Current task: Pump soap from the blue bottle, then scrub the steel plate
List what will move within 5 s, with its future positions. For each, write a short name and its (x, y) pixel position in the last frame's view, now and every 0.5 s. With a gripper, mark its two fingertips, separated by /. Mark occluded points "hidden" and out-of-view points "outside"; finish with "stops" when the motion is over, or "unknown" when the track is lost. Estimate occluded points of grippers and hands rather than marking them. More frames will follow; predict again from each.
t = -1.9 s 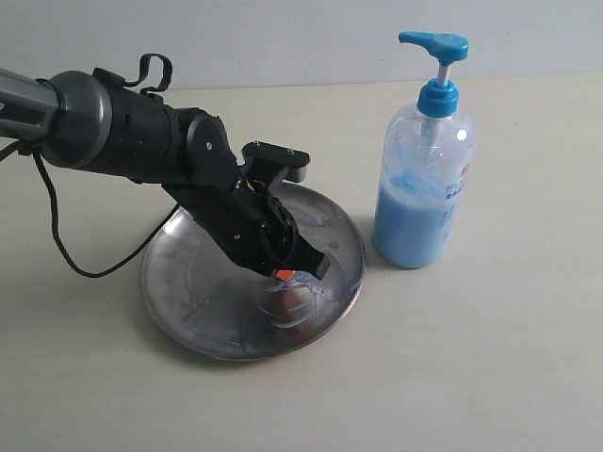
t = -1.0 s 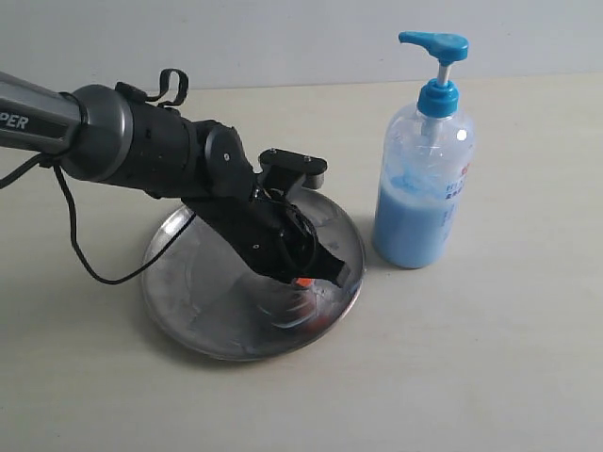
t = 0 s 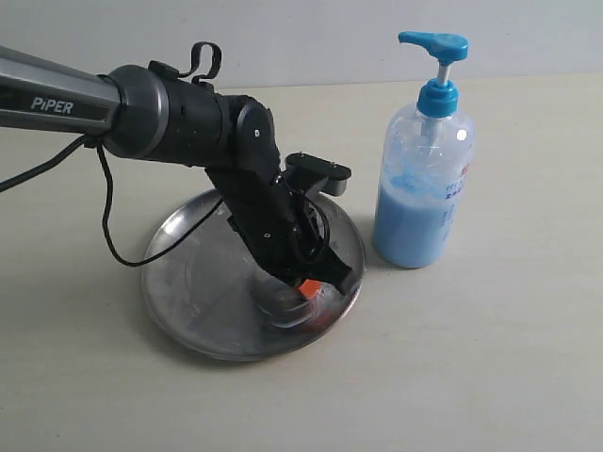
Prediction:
robot's left gripper: (317, 298)/(317, 299) (279, 282)/(280, 282) (310, 277)/(311, 278) (333, 286)/(333, 287) (338, 270)/(339, 271) (294, 269)/(294, 270) (291, 288)/(291, 289) (327, 292)/(327, 292) (343, 276)/(344, 276) (307, 272)/(308, 272) (334, 284)/(334, 284)

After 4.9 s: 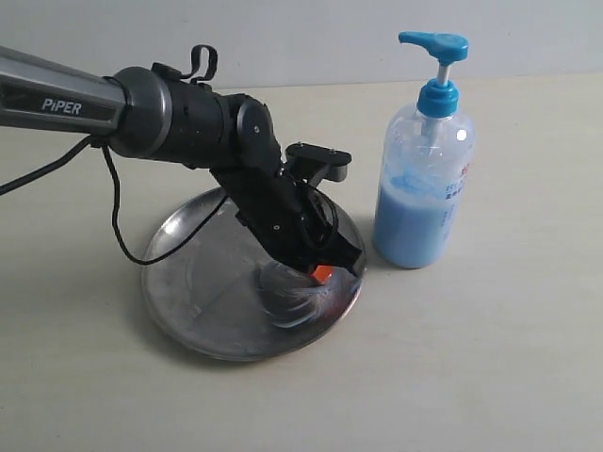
robot's left gripper: (332, 285)/(332, 286) (293, 265)/(294, 266) (269, 282)/(270, 282) (318, 287)/(318, 287) (304, 274)/(305, 275) (265, 275)/(265, 275) (291, 301)/(292, 302) (335, 301)/(336, 302) (328, 278)/(329, 279) (270, 285)/(271, 286) (331, 305)/(332, 306)

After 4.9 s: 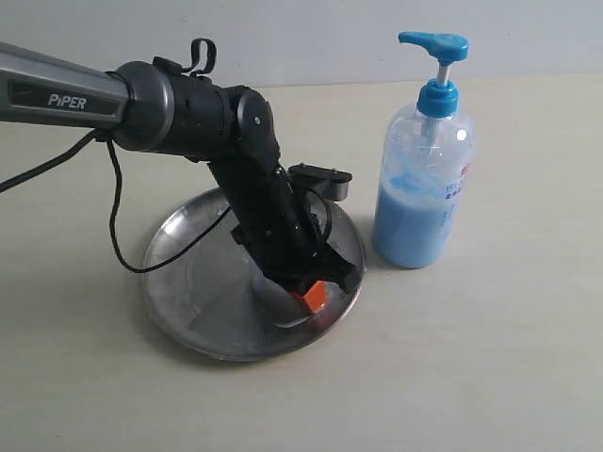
robot's left gripper: (319, 313)/(320, 313) (323, 271)/(324, 272) (298, 214)/(299, 214) (284, 138)/(285, 138) (213, 118)/(214, 118) (92, 133)/(93, 133) outside outside outside outside outside

